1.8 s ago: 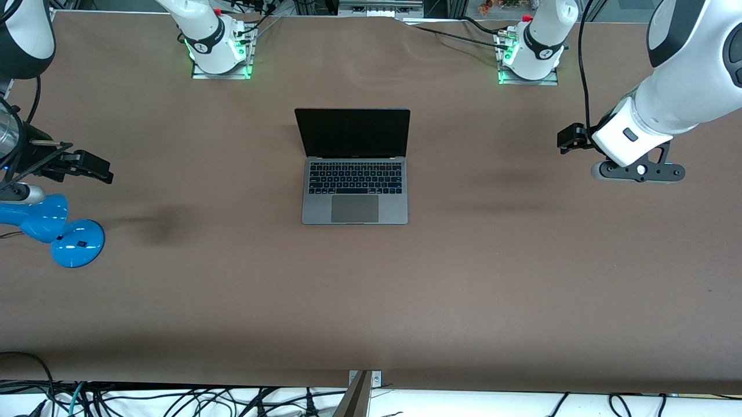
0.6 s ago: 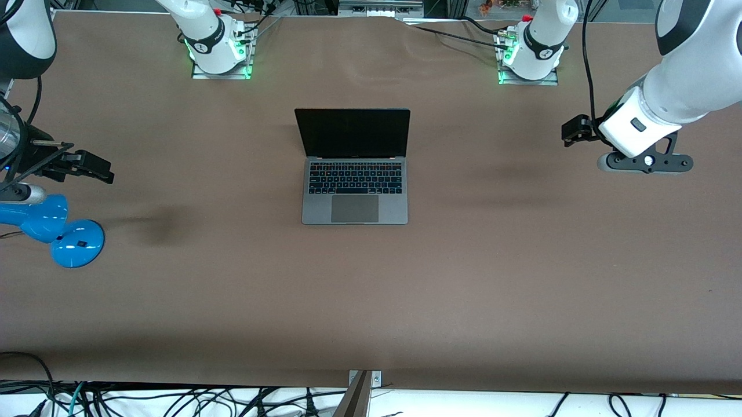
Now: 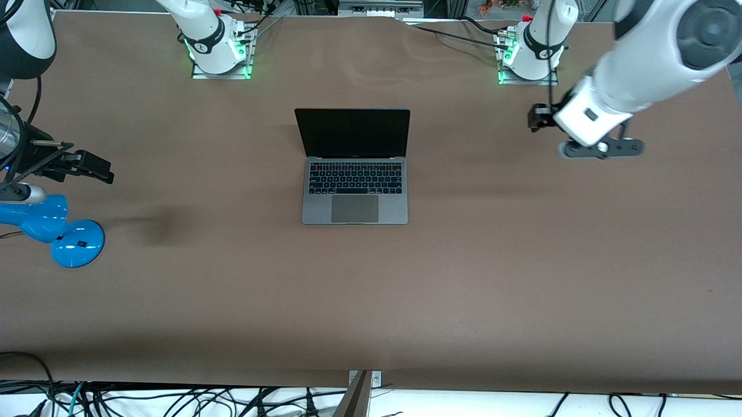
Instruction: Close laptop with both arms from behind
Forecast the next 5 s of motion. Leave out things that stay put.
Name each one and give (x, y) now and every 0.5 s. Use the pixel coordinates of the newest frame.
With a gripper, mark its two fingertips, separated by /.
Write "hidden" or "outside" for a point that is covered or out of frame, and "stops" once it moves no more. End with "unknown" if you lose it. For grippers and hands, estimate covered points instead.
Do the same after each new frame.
robot's left gripper: (533, 128)/(564, 127) (504, 113)/(505, 113) (464, 101)/(464, 101) (438, 100)/(439, 100) (426, 101)/(426, 101) (411, 105)/(411, 105) (405, 109)/(406, 109) (404, 118)/(404, 118) (417, 109)/(417, 109) (410, 99)/(411, 99) (404, 111)/(404, 111)
robot's right gripper: (66, 178)/(111, 180) (113, 167)/(155, 164) (190, 157)/(228, 151) (266, 130)/(289, 129) (292, 108)/(300, 108) (310, 96)/(311, 96) (315, 97)/(316, 97) (315, 101)/(315, 101) (316, 103)/(316, 103) stops

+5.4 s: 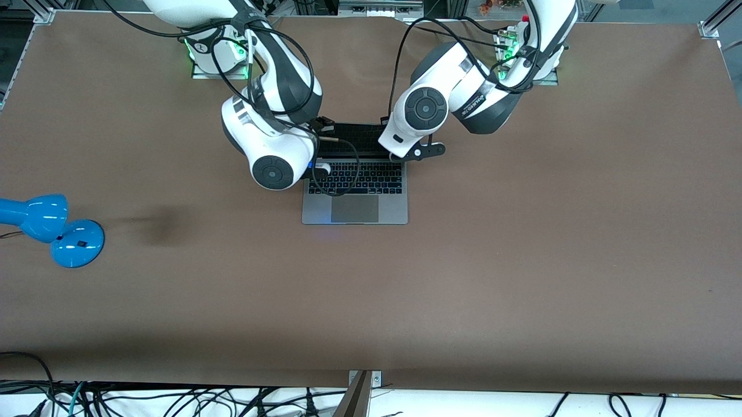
grey laptop: (354, 173) (354, 180) (354, 187) stops
robot's left gripper: (402, 121)/(403, 121) (401, 138)/(402, 138) (403, 150)/(403, 150) (405, 159)/(405, 159) (406, 170)/(406, 170) (406, 182)/(406, 182) (403, 187)/(403, 187) (402, 190)/(402, 190) (401, 194)/(401, 194) stops
robot's right gripper: (315, 116)/(315, 116) (319, 131)/(319, 131) (320, 145)/(320, 145) (320, 159)/(321, 159) (318, 168)/(318, 168) (316, 180)/(316, 180) (315, 189)/(315, 189) (309, 195)/(310, 195) (310, 203)/(311, 202) stops

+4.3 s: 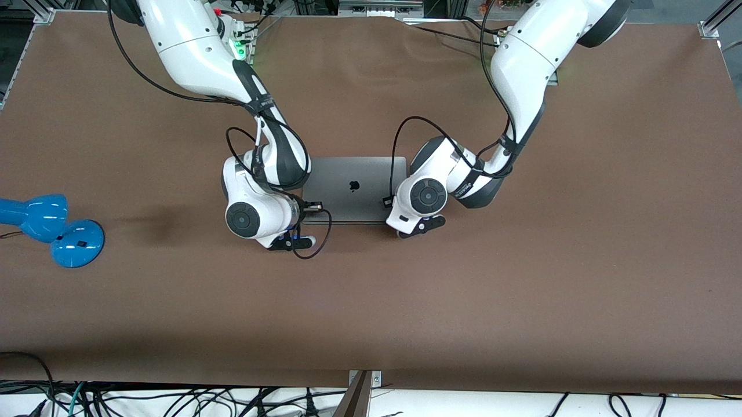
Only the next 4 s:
robot's left gripper: (401, 197)/(401, 196) (401, 199)/(401, 199) (401, 199)/(401, 199) (400, 208)/(417, 202) (417, 190)/(452, 181) (470, 163)/(512, 157) (533, 152)/(579, 150) (583, 148)/(630, 151) (599, 129)/(647, 134)
robot's right gripper: (311, 206)/(311, 206) (311, 207)/(311, 207) (309, 209)/(316, 208) (271, 203)/(301, 197) (212, 176)/(253, 170) (116, 157)/(163, 158) (73, 158)/(121, 158) (53, 160)/(98, 162) (65, 155)/(111, 156)

